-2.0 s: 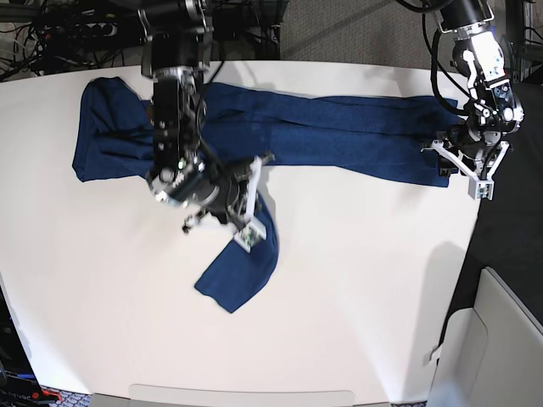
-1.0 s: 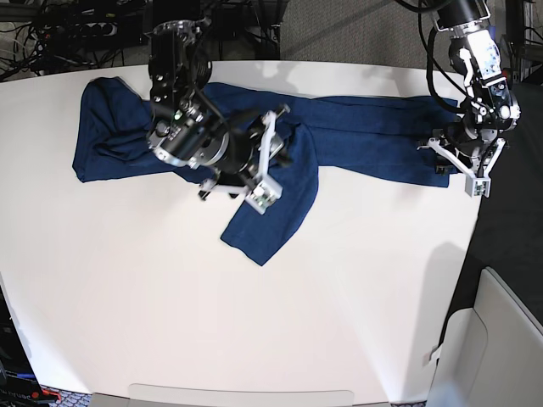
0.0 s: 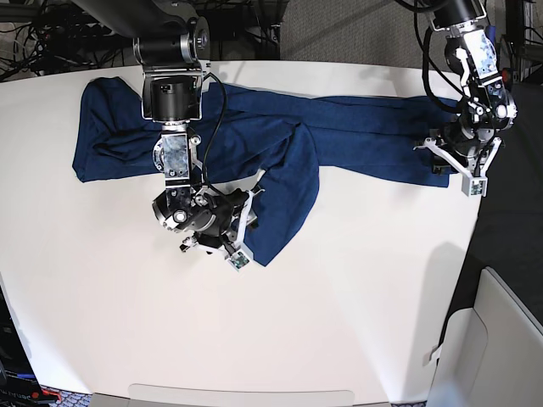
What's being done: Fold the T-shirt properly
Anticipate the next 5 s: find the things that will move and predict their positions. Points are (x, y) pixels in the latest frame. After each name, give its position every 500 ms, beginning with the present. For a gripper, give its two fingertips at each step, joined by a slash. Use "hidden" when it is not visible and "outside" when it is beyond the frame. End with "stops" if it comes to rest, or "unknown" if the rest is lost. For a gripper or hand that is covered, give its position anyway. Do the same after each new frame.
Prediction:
navy blue long-sleeved T-shirt: (253, 150) (253, 147) (256, 143) (258, 141) (258, 139) (257, 138) (257, 138) (257, 138) (256, 139) (255, 139) (250, 139)
robot's left gripper: (450, 167)/(434, 168) (450, 168)/(434, 169) (478, 162)/(462, 165) (486, 154)/(471, 157) (486, 152)/(471, 155) (486, 153)/(471, 156) (468, 145)/(449, 147) (458, 149)/(440, 149) (437, 146)/(421, 149) (419, 141)/(415, 140) (429, 161)/(426, 160)
robot's right gripper: (252, 218)/(237, 230) (266, 216)/(265, 217) (337, 216)/(335, 217) (396, 195)/(395, 196) (439, 171)/(438, 173) (460, 143)/(459, 168) (286, 194)/(278, 210) (251, 172)/(243, 187) (257, 173)/(248, 189) (256, 171)/(248, 188) (192, 165)/(182, 179)

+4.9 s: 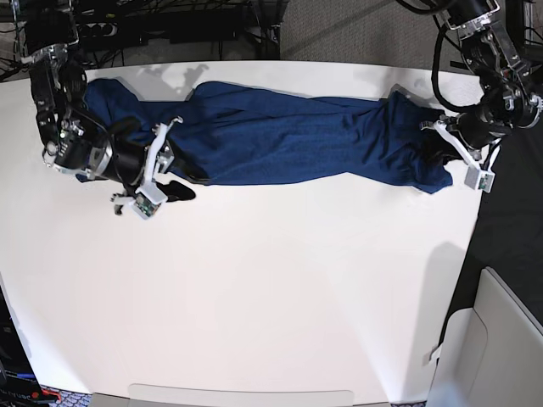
navy blue long-sleeved T-shirt: (255, 139) (228, 138) (210, 138) (206, 137) (206, 137) (206, 137) (207, 137) (215, 138) (219, 139) (224, 141) (243, 144)
robot's left gripper: (430, 156)/(426, 156) (361, 164)/(358, 162) (258, 162)/(254, 158) (252, 166)/(240, 152) (341, 160)/(326, 149) (326, 146)/(311, 136) (326, 145)/(312, 135) (326, 148)/(311, 138) (327, 149)/(313, 139) (327, 148)/(312, 138) (328, 138)/(314, 129)
robot's right gripper: (206, 173)/(196, 187) (157, 151)/(145, 162) (148, 150)/(135, 161) (149, 152)/(137, 163) (100, 148)/(87, 156) (88, 125)/(70, 130) (110, 133)/(90, 137) (140, 135)/(121, 138) (123, 137)/(118, 137) (153, 160)/(149, 161) (262, 160)/(258, 162)

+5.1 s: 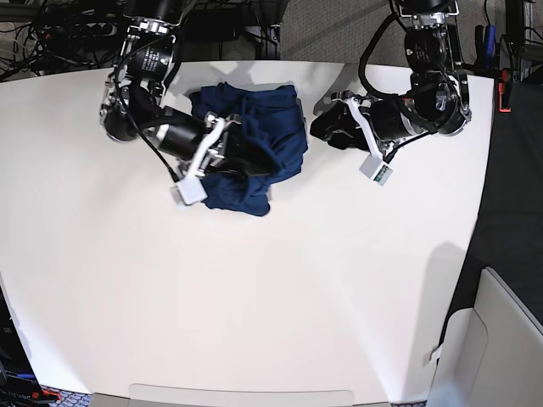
navy blue long-sleeved T-shirt: (249, 144) (276, 137) (278, 137) (280, 137) (281, 137) (284, 136) (289, 135) (295, 135) (300, 135) stops
robot's left gripper: (328, 139)/(314, 130) (330, 136)/(315, 126) (348, 141)/(334, 132) (369, 129)/(355, 121) (314, 174)/(302, 163) (267, 186)/(256, 172) (300, 195)/(289, 182) (356, 163)/(345, 153) (382, 155)/(369, 143) (327, 129)/(320, 122) (294, 88)/(290, 82)
robot's right gripper: (273, 161)/(269, 164) (316, 134)/(310, 140) (318, 156)/(307, 169) (213, 196)/(199, 204) (241, 179)/(227, 189) (251, 161)/(245, 165) (247, 171)/(243, 175) (256, 173)/(251, 177) (254, 201)/(249, 205) (259, 221)/(255, 225) (283, 223)/(279, 227)

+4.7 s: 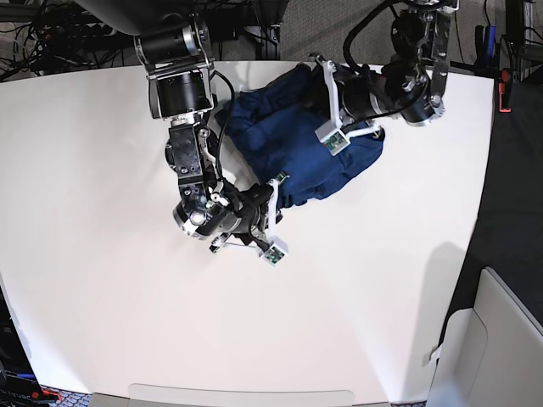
navy blue long-sleeved T-shirt: (302, 136) (304, 135) (300, 142) (295, 164) (300, 178) (300, 177) (296, 178) (279, 181) (275, 181) (271, 181) (249, 187)
robot's left gripper: (310, 103)/(304, 96) (296, 75)/(291, 69) (318, 105)/(314, 100) (344, 158)/(339, 153) (383, 187)/(378, 182) (344, 149)/(338, 145) (327, 120)/(322, 116) (322, 142)/(316, 138) (339, 150)/(334, 146) (407, 165)/(401, 163) (425, 166)/(419, 164)
robot's right gripper: (273, 211)/(269, 215) (295, 216)/(291, 221) (293, 184)/(290, 189) (211, 174)/(208, 179) (229, 184)/(224, 188) (271, 229)/(266, 233) (257, 194)/(253, 197) (223, 162)/(218, 166) (209, 187)/(204, 190) (289, 170)/(284, 175) (291, 163)/(287, 167)

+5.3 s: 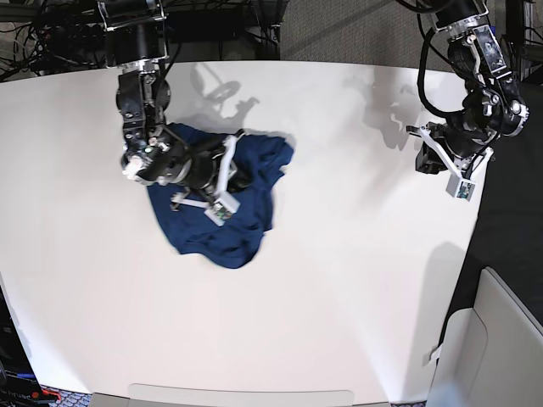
navy blue long-sleeved T-shirt: (216, 192) (157, 198) (157, 193) (157, 200) (162, 207) stops
robot's left gripper: (425, 167)/(418, 165) (425, 166)/(418, 164) (421, 166)/(415, 164) (422, 166)/(415, 164) (421, 157)/(414, 155) (424, 126)/(417, 123) (443, 48)/(439, 47) (421, 12)/(420, 12) (379, 12)/(379, 12) (357, 14)/(356, 14) (319, 2)/(318, 2)
robot's right gripper: (244, 173)/(240, 177) (183, 176)/(179, 180) (128, 145)/(124, 148) (121, 163)/(116, 165) (123, 165)/(118, 168) (118, 126)/(113, 128) (114, 47)/(111, 48) outside outside (203, 18)/(201, 18) (217, 27)/(215, 27)

